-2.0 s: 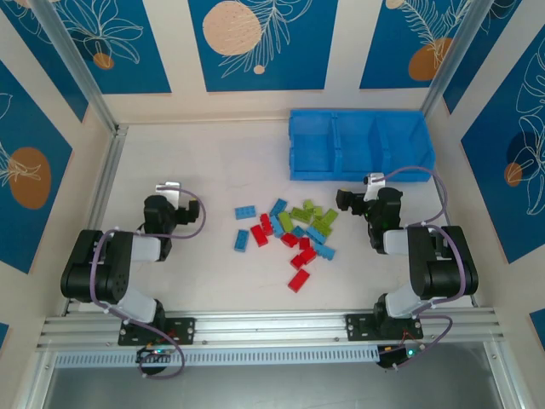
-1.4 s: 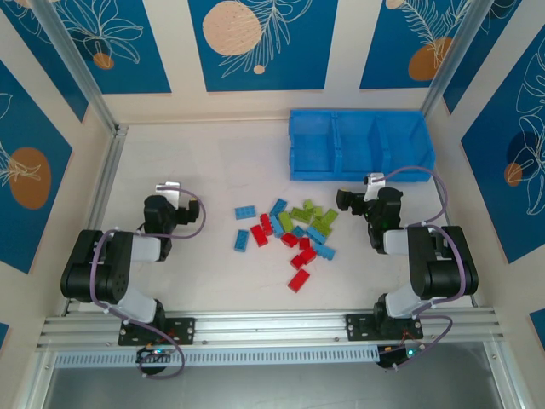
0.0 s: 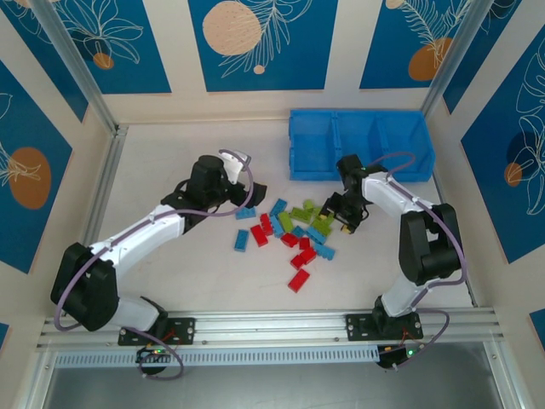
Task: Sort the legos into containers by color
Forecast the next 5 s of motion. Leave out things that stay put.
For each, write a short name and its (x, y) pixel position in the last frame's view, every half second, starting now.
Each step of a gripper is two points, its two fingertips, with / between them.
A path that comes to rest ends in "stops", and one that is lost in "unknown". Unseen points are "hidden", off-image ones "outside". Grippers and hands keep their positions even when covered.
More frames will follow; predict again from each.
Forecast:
green lego brick: (329, 217) (329, 217) (354, 196) (386, 169) (393, 155) (393, 146) hidden hidden hidden hidden hidden
blue lego brick: (245, 212) (245, 212) (245, 212) (245, 212) (245, 212) (245, 212) (243, 214) (241, 215) (253, 195) hidden (308, 162)
robot's left gripper: (237, 173)/(263, 186) (243, 174)/(267, 188) (243, 176)/(267, 189) (243, 176)/(268, 190) (243, 170)/(269, 180) (233, 178)/(261, 175) (233, 211)/(260, 201) (231, 220)/(252, 212) (247, 198)/(263, 191) (305, 136)/(318, 130) (308, 139)/(326, 130)
robot's right gripper: (326, 219)/(342, 228) (324, 212)/(338, 221) (328, 217)/(336, 222) (375, 171)/(382, 176) (410, 142)/(416, 149) (398, 147)/(410, 163) (340, 171)/(358, 187) (332, 180)/(351, 196) (327, 176)/(347, 192) (330, 173)/(349, 189) (337, 176)/(356, 193)

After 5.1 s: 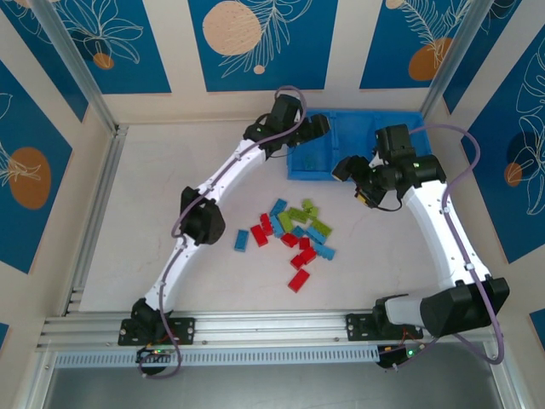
red lego brick: (267, 224) (267, 224) (267, 224) (267, 224) (267, 224) (267, 222) (335, 159) (350, 150) (349, 156) stops
blue lego brick: (278, 208) (278, 208) (278, 208) hidden (279, 206) (286, 197) stops
robot's left gripper: (306, 134)/(325, 126) (259, 134)/(285, 144) (215, 171)/(242, 184) (202, 172)/(231, 179) (201, 173)/(230, 179) (200, 173)/(229, 179) (201, 171)/(231, 177) (207, 172)/(236, 178) (215, 173)/(243, 179) (216, 174)/(244, 180) (214, 180)/(241, 189)
robot's right gripper: (337, 176)/(356, 194) (310, 200)/(332, 209) (264, 219)/(278, 216) (260, 219)/(270, 216) (259, 216)/(269, 213) (261, 217)/(267, 215) (324, 139)/(331, 140) (355, 137)/(367, 141) (326, 161)/(340, 169) (282, 192)/(297, 201) (282, 192)/(296, 201)

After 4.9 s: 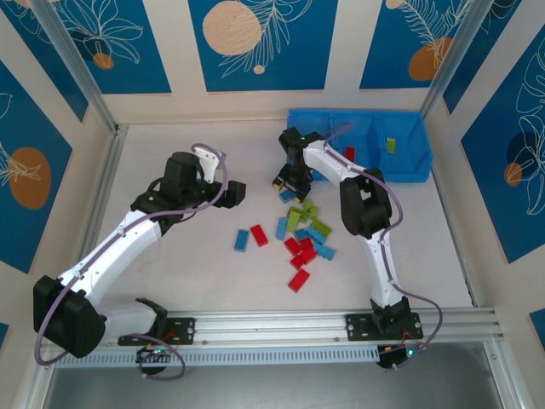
blue lego brick: (290, 194) (290, 196) (310, 147) (315, 139) stops
red lego brick: (259, 235) (259, 235) (259, 235) (259, 235) (259, 235) (259, 235) (265, 227) (303, 181) (353, 152) stops
robot's left gripper: (214, 177)/(242, 186) (217, 184)/(242, 200) (215, 184)/(242, 195) (215, 188)/(243, 193) (200, 185)/(230, 189) (186, 196)/(217, 198) (186, 199)/(217, 201) (202, 195)/(231, 202) (222, 190)/(247, 198) (226, 193)/(251, 200) (229, 194)/(253, 201)
robot's right gripper: (280, 190)/(295, 199) (287, 196)/(294, 199) (308, 147)/(316, 151) (303, 132)/(319, 137) (250, 207)/(267, 200) (250, 236)/(264, 226) (258, 237)/(265, 231) (306, 167)/(314, 168) (350, 144)/(361, 149) (343, 160)/(359, 167) (313, 207)/(329, 212)

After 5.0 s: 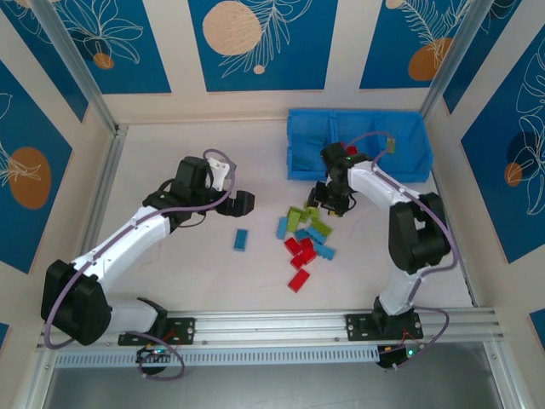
small green lego brick: (313, 212) (313, 212) (318, 214) (360, 179) (389, 161) hidden hidden hidden hidden hidden (407, 154)
blue lego brick: (240, 240) (240, 240) (240, 240) (240, 240) (240, 240) (240, 240) (240, 240) (238, 240) hidden hidden (320, 164)
robot's left gripper: (229, 194)/(253, 201) (229, 194)/(253, 201) (229, 194)/(253, 200) (229, 193)/(253, 200) (229, 193)/(253, 200) (224, 203)/(251, 203) (226, 242)/(251, 241) (237, 239)/(244, 239) (297, 153)/(303, 154) (308, 140)/(321, 142) (284, 132)/(301, 137)
robot's right gripper: (313, 207)/(329, 212) (307, 209)/(319, 212) (311, 214)/(318, 216) (357, 176)/(362, 180) (405, 133)/(411, 142) (385, 146)/(395, 162) (347, 181)/(362, 197) (336, 183)/(352, 199) (336, 184)/(352, 199) (346, 194)/(363, 209) (322, 224)/(343, 231)

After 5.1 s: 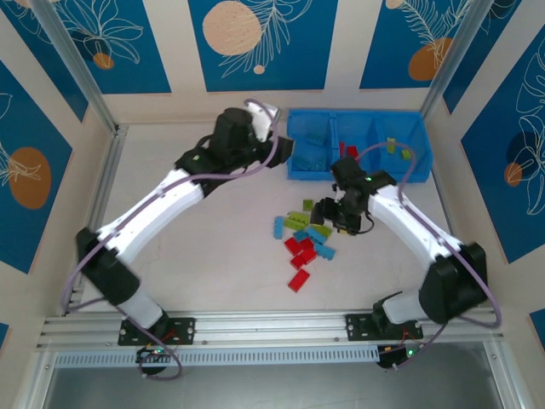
small green lego brick: (307, 205) (307, 205) (312, 206) (360, 169) (398, 146) (393, 170) hidden (393, 170) (393, 170) (393, 170) hidden
green lego brick: (299, 218) (299, 218) (299, 218) (299, 218) (299, 218) (299, 218) (299, 218) (299, 218) (302, 219) (306, 220) (321, 204)
robot's left gripper: (272, 134)/(290, 142) (240, 173)/(265, 189) (243, 174)/(269, 190) (248, 169)/(274, 185) (248, 171)/(274, 185) (246, 173)/(272, 186) (241, 188)/(266, 203) stops
robot's right gripper: (317, 223)/(338, 230) (299, 208)/(322, 210) (307, 204)/(316, 205) (380, 157)/(387, 163) (399, 129)/(407, 142) (382, 135)/(394, 155) (308, 198)/(330, 203) (295, 217)/(312, 213) (293, 217)/(308, 213) (294, 222)/(309, 218) (300, 214)/(308, 213)

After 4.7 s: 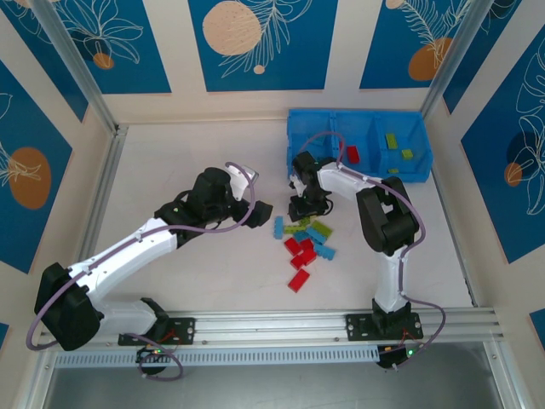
green lego brick: (307, 220) (330, 193) (364, 166) (396, 146) (398, 142) (400, 140) stops
blue lego brick: (278, 228) (278, 228) (278, 228) (278, 228) (278, 228) (278, 228) (278, 228) (303, 157) hidden hidden hidden
robot's left gripper: (243, 190)/(268, 205) (243, 190)/(269, 206) (248, 178)/(274, 193) (255, 178)/(281, 191) (259, 194)/(281, 198) (264, 216)/(286, 216) (274, 225)/(281, 224) (298, 148)/(304, 149) (314, 128)/(326, 132) (303, 112)/(321, 118) (261, 164)/(280, 180)
robot's right gripper: (297, 219)/(309, 217) (307, 202)/(316, 203) (371, 156)/(377, 162) (403, 137)/(406, 145) (395, 140)/(401, 160) (339, 185)/(353, 202) (341, 207)/(355, 223) (338, 206)/(354, 222) (341, 202)/(358, 217) (324, 215)/(346, 226) (309, 225)/(333, 239)

